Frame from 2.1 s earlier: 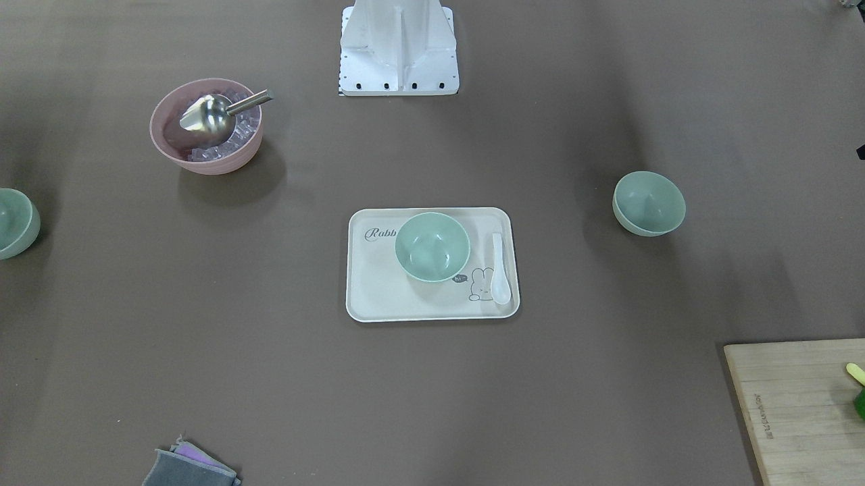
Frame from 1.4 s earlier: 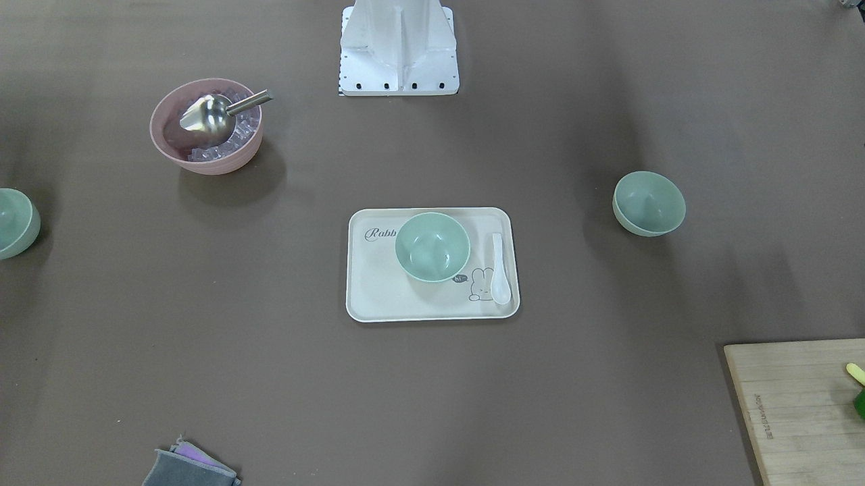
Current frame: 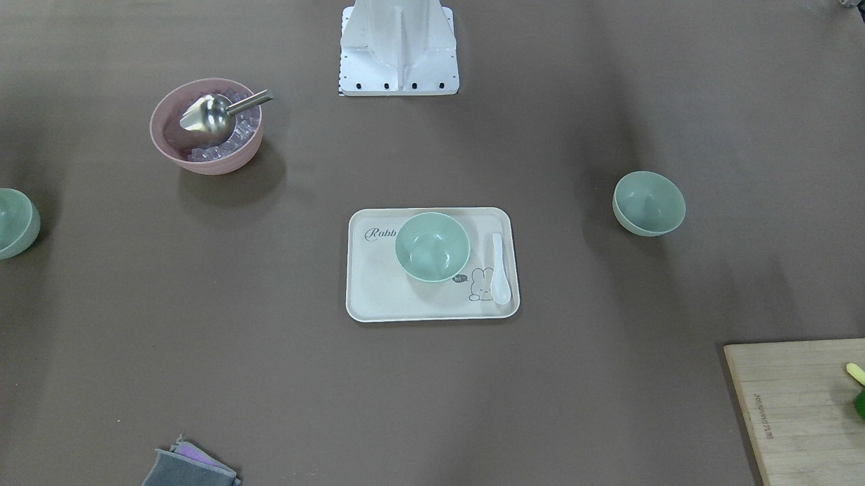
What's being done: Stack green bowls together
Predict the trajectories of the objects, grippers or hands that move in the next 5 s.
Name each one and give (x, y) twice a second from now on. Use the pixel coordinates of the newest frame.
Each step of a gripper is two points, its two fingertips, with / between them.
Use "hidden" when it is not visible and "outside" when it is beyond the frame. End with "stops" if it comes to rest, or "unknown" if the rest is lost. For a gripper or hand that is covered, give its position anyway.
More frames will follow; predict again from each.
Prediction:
green bowl: (4, 223) (4, 223) (4, 223) (4, 223) (4, 223) (4, 223) (4, 223) (7, 225) (16, 234) (51, 251) (106, 269)
robot's left gripper: outside/(843, 168) outside/(844, 170) outside/(844, 171) outside/(845, 176) outside/(826, 187) (863, 195)/(823, 190) (863, 195)/(823, 191) (859, 197)/(819, 194) (783, 209)/(748, 210) (697, 210)/(665, 211) (665, 209)/(647, 209)
robot's right gripper: outside outside outside outside outside outside outside outside outside outside (65, 271)/(62, 271)

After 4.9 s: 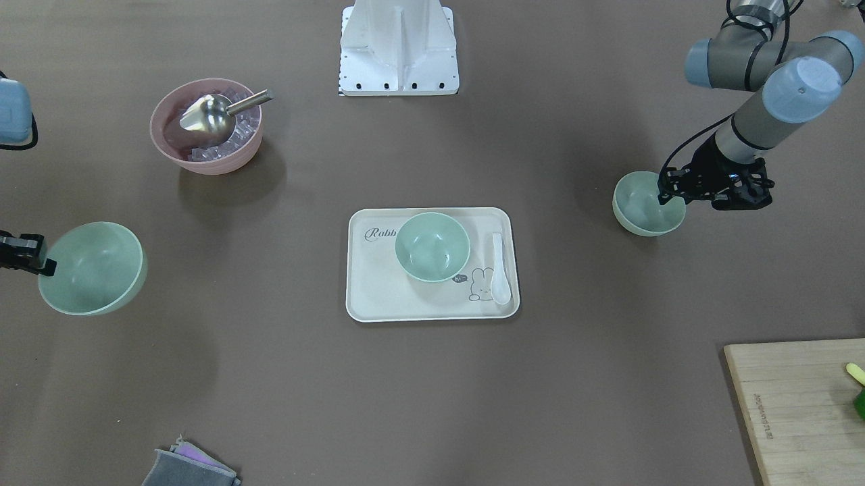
green bowl: (92, 269) (161, 269) (244, 256) (330, 241) (410, 228) (429, 239) (435, 243) stops
green bowl: (649, 204) (634, 203) (604, 205) (572, 207) (541, 210) (524, 212) (487, 219) (441, 227) (440, 235) stops
robot's left gripper: (671, 209)/(645, 209) (651, 210)/(649, 210) (612, 214)/(610, 214) (576, 216)/(575, 216) (569, 216)/(567, 216) (560, 215)/(558, 215) (519, 220)/(517, 220) (475, 227)/(473, 228) (485, 234)/(460, 235) (618, 241)/(574, 237) (768, 223)/(720, 213)
robot's right gripper: (51, 270)/(48, 270) (119, 269)/(116, 269) (222, 251)/(220, 250) (324, 231)/(321, 230) (373, 231)/(371, 231) (392, 235)/(388, 234) (379, 244)/(341, 239) (256, 263)/(208, 258) (196, 273)/(149, 267) (97, 285)/(50, 282) outside

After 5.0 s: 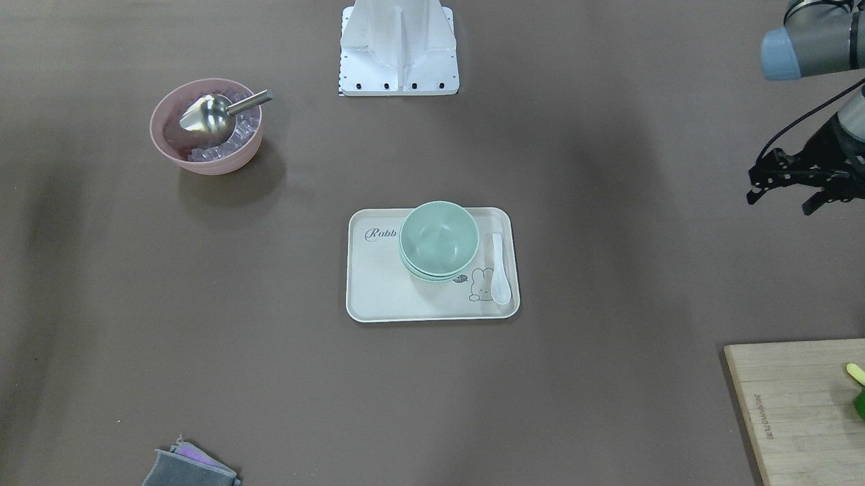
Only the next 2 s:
robot's left gripper: (775, 222)/(728, 211) (823, 196)/(777, 187) (841, 192)/(795, 187) stops

